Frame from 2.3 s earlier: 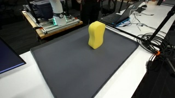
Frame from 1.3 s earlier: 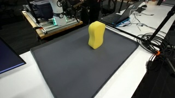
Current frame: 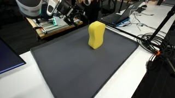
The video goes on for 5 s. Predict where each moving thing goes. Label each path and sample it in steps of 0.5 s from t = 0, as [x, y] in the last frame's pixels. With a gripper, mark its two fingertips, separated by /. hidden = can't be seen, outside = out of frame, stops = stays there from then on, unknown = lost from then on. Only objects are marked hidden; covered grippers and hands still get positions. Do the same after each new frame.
gripper: [78, 26]/[86, 19] [78, 33]/[84, 27] [77, 33]/[83, 26] [77, 22]/[86, 13] [79, 17]/[89, 10] [78, 17]/[88, 13] [80, 7]/[91, 6] [81, 3]/[91, 3] [88, 2]/[96, 2] [91, 2]/[101, 2] [83, 14]/[94, 14]

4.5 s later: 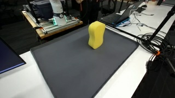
gripper: [91, 2]/[100, 2] [83, 13]/[94, 13] [91, 14]/[101, 11] [97, 10]/[106, 5] [95, 12]/[105, 7] [87, 17]/[96, 12] [84, 19]/[93, 14] [86, 16]/[94, 11] [93, 13]/[99, 6] [103, 5]/outside [104, 2]/outside

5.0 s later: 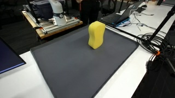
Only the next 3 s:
gripper: [104, 2]/outside [100, 11]/[106, 4] [100, 11]/[106, 5] [99, 5]/outside outside stops

